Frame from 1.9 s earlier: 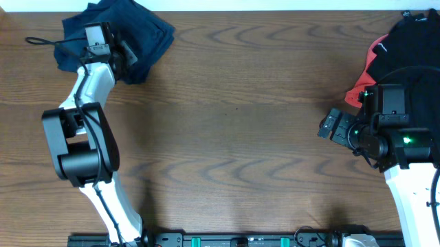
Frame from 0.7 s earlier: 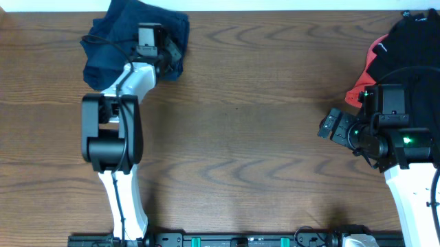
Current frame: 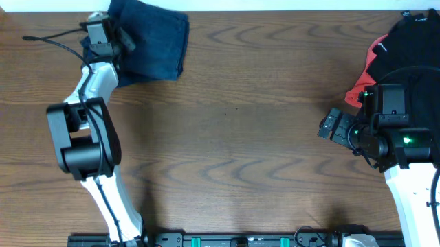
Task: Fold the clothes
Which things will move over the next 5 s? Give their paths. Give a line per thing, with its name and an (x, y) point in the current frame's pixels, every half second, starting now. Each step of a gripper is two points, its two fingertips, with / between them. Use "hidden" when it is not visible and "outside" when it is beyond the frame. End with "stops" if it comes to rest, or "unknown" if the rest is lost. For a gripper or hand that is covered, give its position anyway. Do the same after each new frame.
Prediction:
robot's left gripper: (120, 41)/(120, 41) (113, 48)/(114, 48) (117, 8)/(118, 8) (128, 38)/(130, 37) (107, 23)/(135, 12) (97, 78)/(133, 66) (99, 157)/(139, 144) (99, 165)/(140, 152) (107, 162)/(146, 156) (123, 131)/(158, 135) (126, 129)/(161, 134)

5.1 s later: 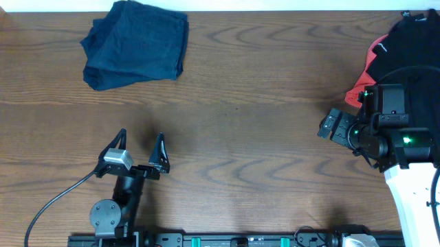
robot's left gripper: (125, 130)/(161, 134) (109, 136)/(144, 131) (110, 143)/(144, 136) stops
robot's right gripper: (323, 123)/(357, 138) (323, 123)/(357, 138) (323, 123)/(357, 138) (323, 123)/(357, 138) (323, 123)/(357, 138) (324, 123)/(359, 138) (345, 130)/(382, 145) (348, 133)/(384, 144) (327, 134)/(365, 133) (324, 133)/(363, 132) (321, 138)/(359, 136)

